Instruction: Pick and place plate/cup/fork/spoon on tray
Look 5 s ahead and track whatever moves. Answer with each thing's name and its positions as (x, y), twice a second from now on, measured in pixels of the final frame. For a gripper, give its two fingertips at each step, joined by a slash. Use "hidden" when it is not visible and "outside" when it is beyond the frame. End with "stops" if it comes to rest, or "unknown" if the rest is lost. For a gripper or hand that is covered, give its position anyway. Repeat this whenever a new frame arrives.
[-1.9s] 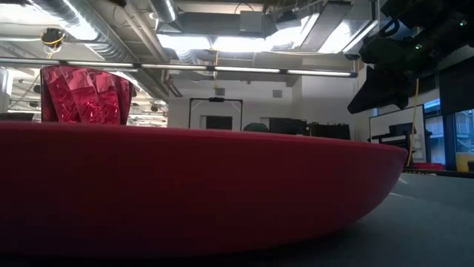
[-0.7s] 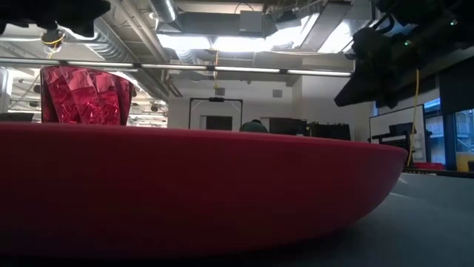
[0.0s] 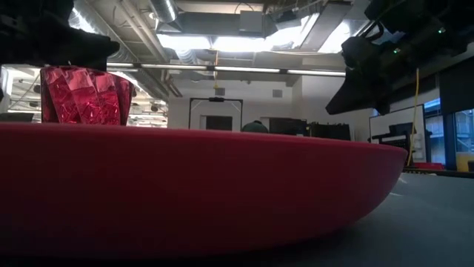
left gripper: (119, 47)/(104, 72) (124, 58)/(109, 79) (129, 63)/(111, 81) (131, 64)/(112, 82) (131, 62)/(112, 80) (131, 57)/(110, 77) (131, 53)/(108, 73) stops
right gripper: (329, 113)/(384, 113) (346, 114)/(396, 121) (370, 115)/(417, 126) outside outside outside outside outside outside outside outside

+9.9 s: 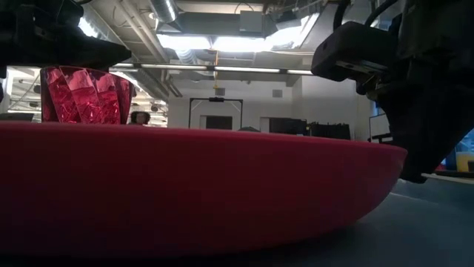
metal fork with yellow-orange handle: (447, 178) (446, 179) (443, 180) (441, 181) (437, 182) (437, 195) (434, 204) stops
right gripper: (406, 179)/(421, 182) (404, 179)/(417, 182) (401, 178)/(412, 181) (396, 177)/(407, 180) (390, 175)/(401, 177) (390, 176)/(411, 181) (383, 150)/(410, 155) (378, 106)/(404, 112) outside outside outside

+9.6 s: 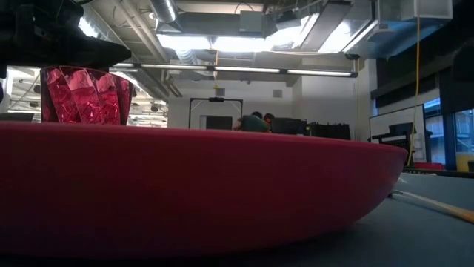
metal spoon with orange handle: hidden hidden hidden hidden hidden hidden hidden (432, 122) (416, 166) (422, 198) (423, 213)
right gripper: outside outside outside outside outside outside outside (402, 125)/(416, 127) (370, 164)/(383, 167) (373, 179)/(391, 182) (365, 173)/(393, 176)

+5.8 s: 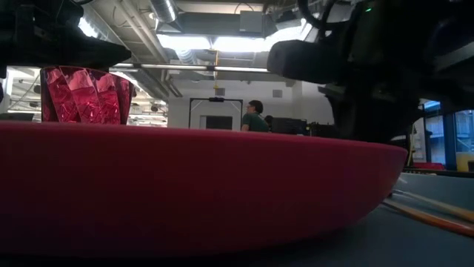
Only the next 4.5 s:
right gripper: (346, 154)/(375, 156) (333, 156)/(358, 159) (332, 168)/(361, 171) (334, 171)/(364, 174) (344, 195)/(365, 200) (347, 191)/(369, 196) (335, 158)/(367, 160) (302, 81)/(330, 80) (269, 20)/(298, 13) (245, 19)/(283, 4)

